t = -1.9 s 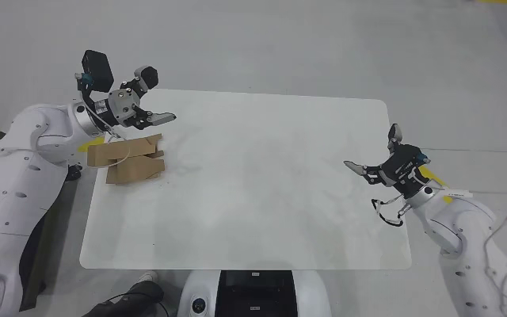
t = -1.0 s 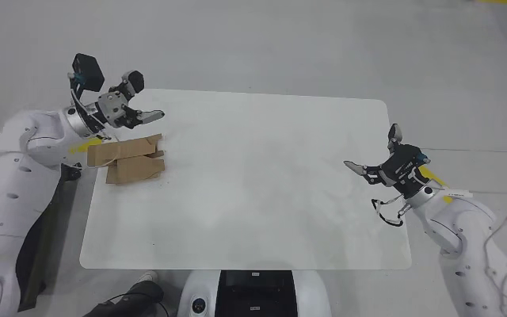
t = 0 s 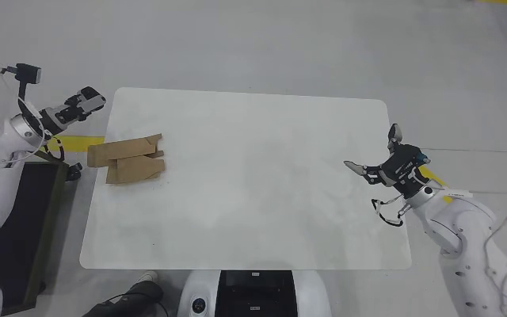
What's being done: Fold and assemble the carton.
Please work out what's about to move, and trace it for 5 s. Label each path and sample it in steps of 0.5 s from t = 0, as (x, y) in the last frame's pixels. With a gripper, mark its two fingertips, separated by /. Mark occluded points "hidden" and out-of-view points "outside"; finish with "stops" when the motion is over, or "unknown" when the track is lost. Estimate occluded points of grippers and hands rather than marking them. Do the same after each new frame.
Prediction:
brown cardboard carton: (130, 159) (130, 159) (130, 159) (130, 159) (130, 159) (131, 159) (133, 159) (136, 154) (132, 138) (138, 118) (167, 109)
robot's left gripper: (99, 95)/(103, 100) (97, 114)/(83, 91) (58, 128)/(54, 104) (60, 156)/(67, 130) (81, 163)/(88, 140) (92, 160)/(96, 149) (92, 154)/(94, 147) (98, 150)/(99, 149) (84, 127)/(84, 127) (87, 96)/(87, 95) (120, 81)/(120, 81)

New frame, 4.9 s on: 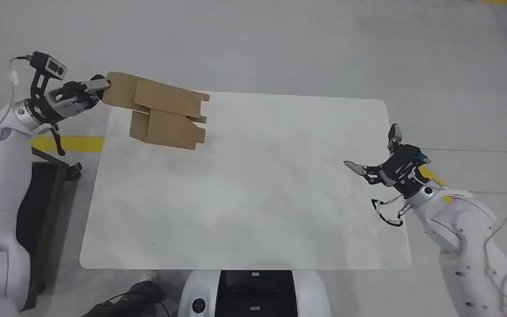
brown cardboard carton: (161, 110) (193, 103) (194, 103) (194, 103) (194, 103) (194, 103) (194, 103) (198, 104) (213, 119) (227, 131) (231, 128)
robot's left gripper: (112, 82)/(111, 82) (143, 68)/(143, 68) (146, 66)/(145, 66) (146, 66)/(145, 66) (146, 66)/(145, 66) (146, 66)/(145, 66) (146, 66)/(145, 66) (146, 66)/(145, 66) (171, 81)/(171, 81) (196, 86)/(196, 85) (197, 85)/(197, 85)
robot's right gripper: (341, 165)/(384, 125) (341, 164)/(384, 125) (341, 164)/(384, 125) (341, 164)/(384, 125) (341, 165)/(384, 125) (331, 163)/(360, 124) (317, 150)/(311, 141) (321, 142)/(305, 142) (315, 137)/(293, 146) (305, 144)/(283, 150) (303, 144)/(285, 150)

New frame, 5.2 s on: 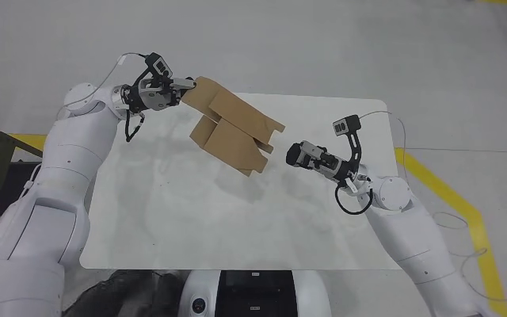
brown cardboard carton: (232, 127) (232, 127) (236, 129) (239, 131) (240, 133) (242, 134) (242, 133) (242, 129) (241, 134) stops
robot's left gripper: (197, 85)/(197, 85) (197, 85)/(197, 85) (202, 89)/(202, 88) (204, 90)/(204, 90) (205, 92)/(205, 91) (207, 93)/(207, 92) (208, 92)/(208, 91) (203, 89)/(198, 79) (199, 104)/(174, 61) (207, 109)/(183, 66) (210, 94)/(208, 91)
robot's right gripper: (303, 144)/(285, 150) (303, 144)/(285, 150) (285, 152)/(275, 156) (274, 158)/(269, 161) (273, 155)/(268, 158) (271, 155)/(268, 157) (268, 159)/(268, 159) (273, 155)/(273, 155) (271, 159)/(271, 159) stops

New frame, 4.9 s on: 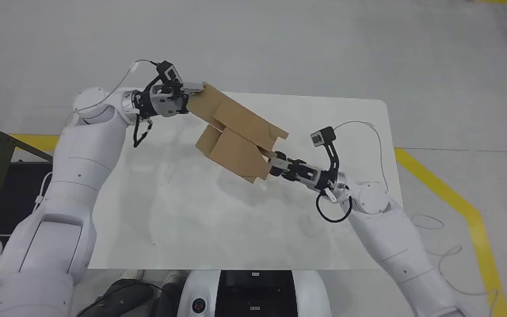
brown cardboard carton: (238, 135) (240, 133) (244, 139) (241, 138) (241, 135) (245, 137) (249, 140) (252, 144) (259, 141) (257, 134) (255, 130)
robot's left gripper: (211, 100)/(205, 84) (210, 94)/(210, 94) (216, 100)/(216, 100) (214, 95)/(214, 95) (213, 94)/(213, 93) (220, 99)/(220, 99) (220, 100)/(220, 100) (210, 111)/(195, 74) (208, 113)/(190, 70) (220, 127)/(207, 84) (227, 130)/(219, 86)
robot's right gripper: (267, 160)/(267, 160) (270, 157)/(267, 158) (271, 155)/(268, 157) (272, 154)/(268, 156) (272, 155)/(267, 157) (270, 153)/(265, 155) (269, 153)/(269, 153) (272, 156)/(272, 156) (278, 154)/(278, 154) (278, 147)/(278, 147) (271, 148)/(271, 148)

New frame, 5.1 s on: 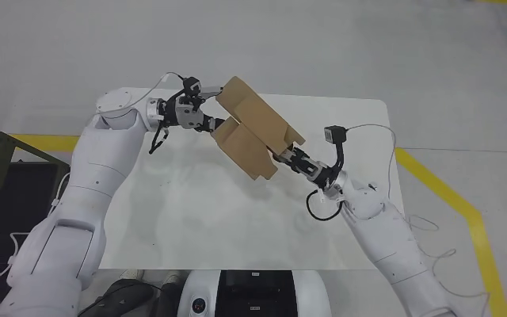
brown cardboard carton: (255, 129) (250, 132) (267, 113) (249, 118) (242, 122) (243, 123) (249, 123) (254, 130) (254, 144) (255, 151) (255, 150)
robot's left gripper: (228, 131)/(220, 87) (228, 131)/(221, 85) (227, 138)/(221, 94) (232, 137)/(230, 95) (233, 136)/(233, 94) (232, 133)/(230, 89) (223, 130)/(215, 85) (205, 128)/(189, 80) (207, 134)/(191, 88) (220, 142)/(211, 108) (221, 142)/(211, 108)
robot's right gripper: (273, 146)/(273, 145) (268, 149)/(268, 149) (283, 132)/(283, 132) (264, 134)/(264, 134) (255, 144)/(255, 144) (252, 149)/(253, 148) (265, 139)/(265, 139) (273, 145)/(273, 145) (274, 157)/(274, 157) (272, 163)/(272, 164) (273, 161)/(273, 161)

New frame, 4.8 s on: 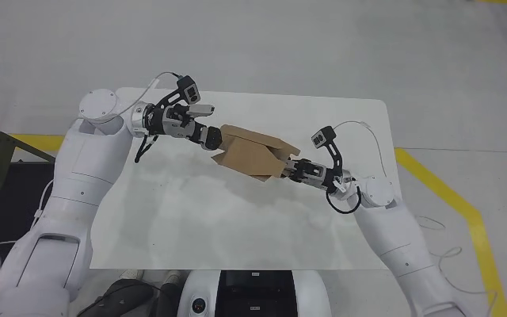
brown cardboard carton: (255, 151) (254, 148) (250, 150) (245, 152) (245, 155) (245, 156) (245, 156) (246, 154) (247, 151) (246, 145) (246, 143)
robot's left gripper: (221, 142)/(211, 108) (226, 140)/(223, 112) (231, 146)/(223, 115) (240, 150)/(230, 113) (243, 158)/(236, 121) (237, 163)/(235, 129) (241, 159)/(241, 144) (241, 157)/(242, 148) (243, 153)/(243, 153) (240, 145)/(240, 145) (236, 139)/(236, 139)
robot's right gripper: (273, 161)/(273, 161) (273, 158)/(273, 159) (269, 161)/(269, 161) (263, 164)/(263, 165) (262, 167)/(262, 168) (262, 167)/(262, 167) (262, 166)/(262, 166) (263, 164)/(263, 164) (266, 163)/(266, 163) (269, 158)/(264, 165) (292, 146)/(271, 166)

